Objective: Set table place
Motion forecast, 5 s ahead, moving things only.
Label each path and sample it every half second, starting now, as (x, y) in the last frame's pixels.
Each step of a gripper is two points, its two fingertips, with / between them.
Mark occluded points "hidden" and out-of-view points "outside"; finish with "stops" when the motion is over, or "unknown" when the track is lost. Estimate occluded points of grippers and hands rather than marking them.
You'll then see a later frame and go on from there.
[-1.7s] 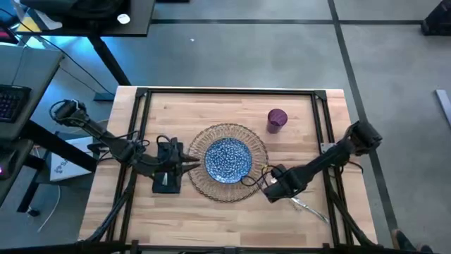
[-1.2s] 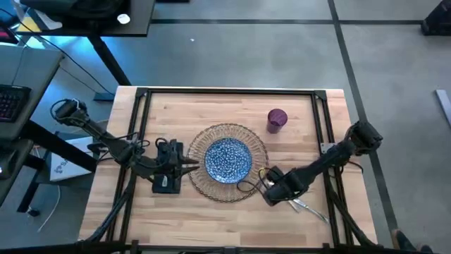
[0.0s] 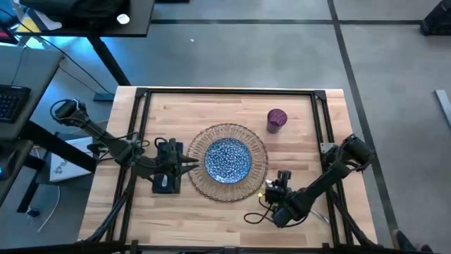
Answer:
silver table knife: (305, 207) (310, 204) (315, 202) (319, 200) stops
left gripper: (199, 160)/(200, 165) (198, 163)/(199, 168) (197, 166)/(198, 171) (197, 169)/(197, 174) stops
right gripper: (276, 193)/(279, 190) (283, 183)/(286, 181) (290, 173)/(294, 172) (296, 165)/(300, 165) (296, 166)/(300, 166) (296, 167)/(300, 167) (296, 169)/(300, 169) (297, 169)/(300, 168) (297, 167)/(301, 166) stops

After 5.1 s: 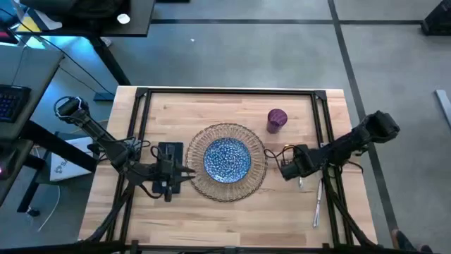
silver table knife: (319, 200) (319, 200) (319, 200) (319, 200) (319, 200) (298, 203) (279, 198) (273, 196) (269, 197) (267, 201) (265, 202)
left gripper: (195, 171)/(195, 176) (194, 173)/(195, 179) (194, 176)/(194, 182) (194, 178)/(194, 183) (196, 177)/(196, 183) (197, 177)/(197, 183) (198, 177)/(198, 183) (218, 183)/(217, 190) (239, 192)/(237, 201) (246, 201)/(244, 213) (247, 202)/(245, 214)
right gripper: (294, 167)/(304, 165) (294, 171)/(304, 170) (294, 176)/(304, 174) (303, 191)/(313, 191) (312, 201)/(319, 202) (295, 203)/(299, 205) (281, 195)/(283, 197) (277, 192)/(279, 195) (276, 193)/(278, 197) (278, 197)/(279, 201) (279, 198)/(280, 201)

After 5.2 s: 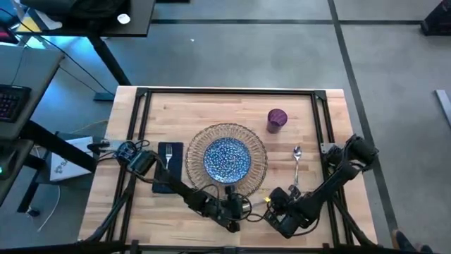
right gripper: (279, 198)/(280, 201) (280, 191)/(282, 195) (280, 196)/(282, 200) (280, 196)/(283, 202) (285, 200)/(289, 207) (281, 202)/(283, 206) (281, 202)/(283, 206) (281, 202)/(283, 206) (281, 204)/(283, 207) (280, 205)/(281, 208) (275, 208)/(275, 212)

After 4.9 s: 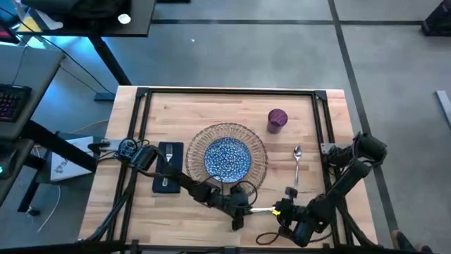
silver table knife: (266, 210) (264, 214) (262, 215) (259, 215) (259, 215) (259, 215) (256, 209) (256, 196) (269, 187) (262, 178) (262, 168)
left gripper: (253, 208)/(252, 212) (252, 212)/(252, 217) (251, 212)/(250, 218) (251, 212)/(250, 222) (252, 214)/(251, 217) (252, 214)/(251, 217) (254, 207)/(254, 210) (256, 195)/(256, 198) (255, 192)/(256, 195) (256, 180)/(258, 182) (255, 169)/(256, 172)
right gripper: (276, 207)/(276, 211) (272, 212)/(272, 215) (271, 214)/(271, 217) (267, 213)/(267, 217) (264, 214)/(264, 218) (271, 213)/(269, 223) (279, 214)/(274, 223) (273, 207)/(266, 212) (268, 188)/(259, 193) (269, 175)/(262, 180) (266, 164)/(260, 168)

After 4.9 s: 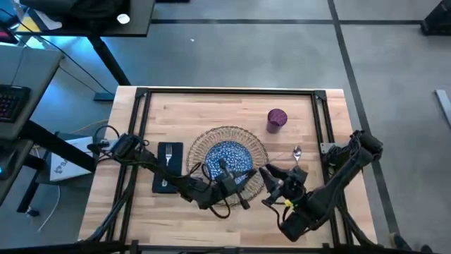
silver table knife: (262, 168) (264, 166) (265, 164) (266, 162) (276, 169) (278, 170) (273, 178) (272, 180) (267, 206) (259, 214) (256, 213)
left gripper: (255, 169)/(256, 172) (253, 170)/(256, 174) (252, 170)/(256, 175) (250, 170)/(256, 177) (223, 177)/(231, 185) (209, 175)/(215, 182) (213, 182)/(217, 190) (219, 188)/(221, 198) (234, 199)/(233, 210) (248, 197)/(241, 210) (251, 200)/(245, 210)
right gripper: (266, 164)/(260, 168) (265, 163)/(260, 166) (264, 162)/(259, 165) (262, 161)/(259, 163) (276, 163)/(272, 164) (278, 161)/(274, 162) (272, 168)/(268, 169) (272, 173)/(268, 175) (267, 207)/(265, 210) (259, 216)/(256, 219) (257, 217)/(254, 219)

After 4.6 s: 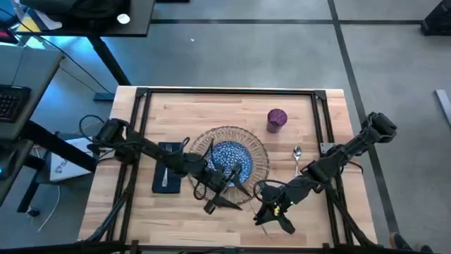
silver table knife: (257, 214) (255, 213) (253, 212) (252, 209) (253, 204) (260, 203) (269, 219) (275, 229) (267, 224) (258, 213) (259, 209)
left gripper: (250, 196)/(242, 210) (252, 201)/(246, 210) (253, 206)/(250, 211) (254, 208)/(253, 211) (256, 204)/(254, 208) (260, 198)/(258, 202) (251, 205)/(250, 213) (249, 213)/(248, 222) (254, 218)/(253, 224) stops
right gripper: (257, 217)/(254, 219) (257, 217)/(254, 219) (256, 217)/(253, 219) (254, 215)/(252, 219) (251, 208)/(253, 217) (254, 196)/(259, 205) (265, 214)/(267, 221) (272, 226)/(272, 230) (266, 222)/(267, 225) (257, 213)/(260, 215) (257, 210)/(259, 212)

